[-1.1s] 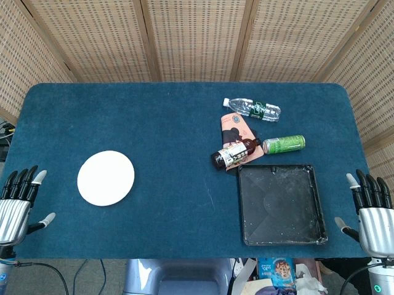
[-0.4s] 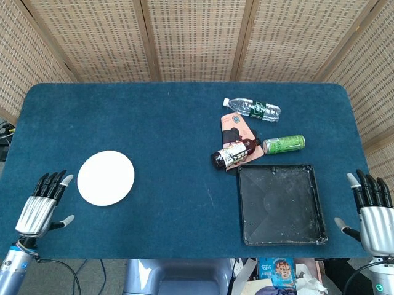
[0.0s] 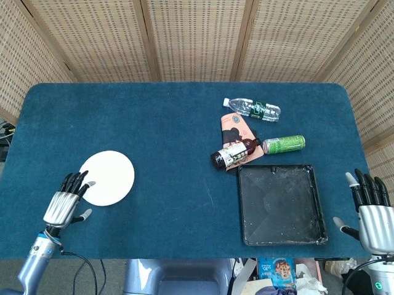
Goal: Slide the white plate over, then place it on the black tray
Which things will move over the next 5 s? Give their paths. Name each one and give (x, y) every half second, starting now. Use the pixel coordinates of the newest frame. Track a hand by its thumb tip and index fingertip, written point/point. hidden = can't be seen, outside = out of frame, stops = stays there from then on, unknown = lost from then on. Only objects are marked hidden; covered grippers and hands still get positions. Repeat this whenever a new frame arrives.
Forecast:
white plate: (106, 178) (106, 178) (106, 174) (108, 167) (140, 177) (190, 197) (200, 205) (207, 209) stops
left hand: (91, 210)/(94, 183) (98, 208)/(102, 182) (96, 200)/(102, 181) (94, 181)/(98, 177) (122, 186)/(128, 182) (174, 197)/(179, 197) (169, 219)/(188, 192) (132, 209)/(151, 172) (89, 190)/(90, 147) (70, 185)/(62, 140) (72, 185)/(64, 141)
right hand: (335, 218)/(347, 173) (336, 218)/(349, 173) (336, 217)/(349, 172) (334, 216)/(348, 171) (335, 215)/(348, 170) (336, 213)/(348, 169) (333, 215)/(344, 171) (314, 221)/(309, 179) (270, 236)/(247, 204) (232, 242)/(209, 226) (213, 238)/(198, 231)

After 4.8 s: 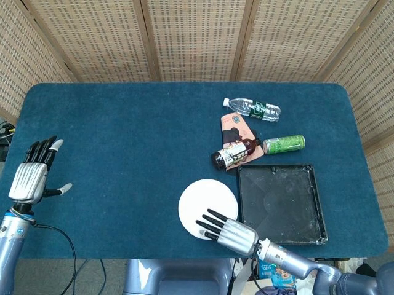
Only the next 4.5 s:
white plate: (208, 210) (208, 210) (206, 204) (201, 188) (201, 183) (192, 190) (238, 177) (283, 185) (275, 199) (274, 200)
left hand: (71, 184)/(62, 140) (73, 186)/(66, 141) (73, 186)/(67, 141) (73, 186)/(67, 141) (73, 185)/(65, 141) (73, 186)/(65, 141) (76, 189)/(70, 144) (78, 190)/(73, 146) (76, 191)/(71, 147) (70, 192)/(63, 147)
right hand: (217, 240)/(201, 232) (207, 237)/(193, 230) (200, 227)/(188, 221) (197, 209)/(187, 203) (204, 199)/(198, 194) (204, 202)/(197, 197) (252, 193)/(244, 187) (296, 199)/(289, 193) (299, 216)/(282, 193) (313, 222)/(294, 189)

